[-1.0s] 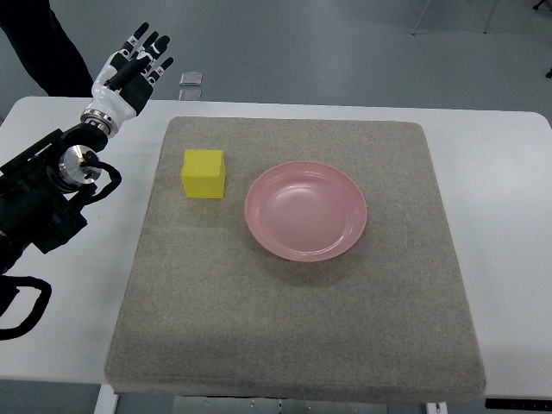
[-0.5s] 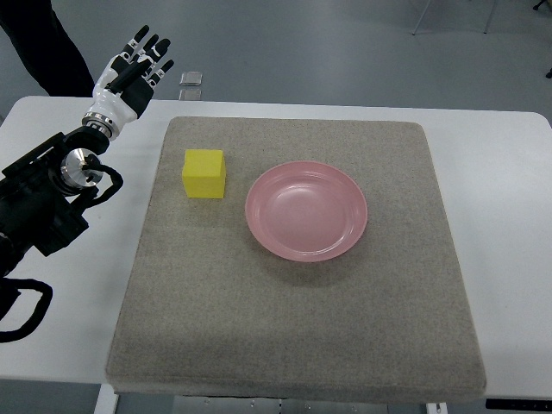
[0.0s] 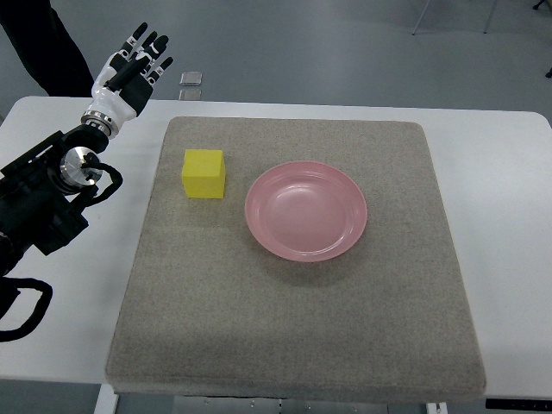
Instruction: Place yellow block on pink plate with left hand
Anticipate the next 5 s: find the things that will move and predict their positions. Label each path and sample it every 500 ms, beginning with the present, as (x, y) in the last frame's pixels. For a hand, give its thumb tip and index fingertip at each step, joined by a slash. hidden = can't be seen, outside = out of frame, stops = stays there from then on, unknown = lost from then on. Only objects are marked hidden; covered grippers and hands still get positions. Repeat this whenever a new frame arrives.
yellow block: (204, 173) (204, 173) (204, 173) (204, 173) (204, 173) (204, 173) (204, 173) (204, 172) (205, 168) (207, 158) (239, 154)
left robot hand: (166, 37)/(146, 24) (172, 44)/(152, 28) (203, 83)/(187, 42) (181, 116)/(198, 62) (184, 160)/(217, 108) (193, 182)/(230, 131) (199, 189)/(236, 141) (205, 190)/(238, 148) (210, 181)/(235, 151) (215, 169)/(234, 145) (244, 166)/(267, 142)

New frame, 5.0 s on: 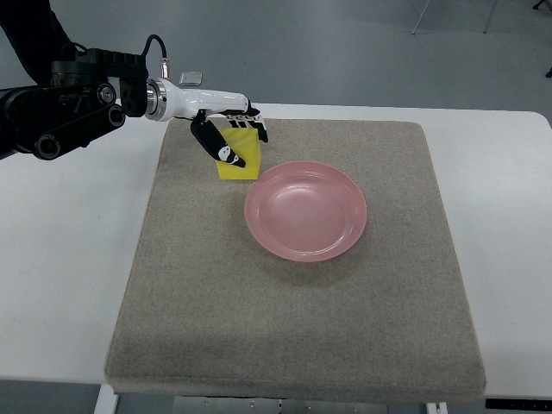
yellow block: (239, 154) (281, 180) (300, 195) (301, 199) stops
left robot hand: (244, 166)/(267, 141) (283, 195)/(311, 173) (301, 210)/(331, 190) (301, 215)/(335, 190) (296, 220)/(346, 182) (300, 206)/(355, 159) (288, 174)/(338, 122) (258, 135)/(281, 81) (225, 94)/(215, 40) (209, 75)/(181, 33) (208, 73)/(182, 41)

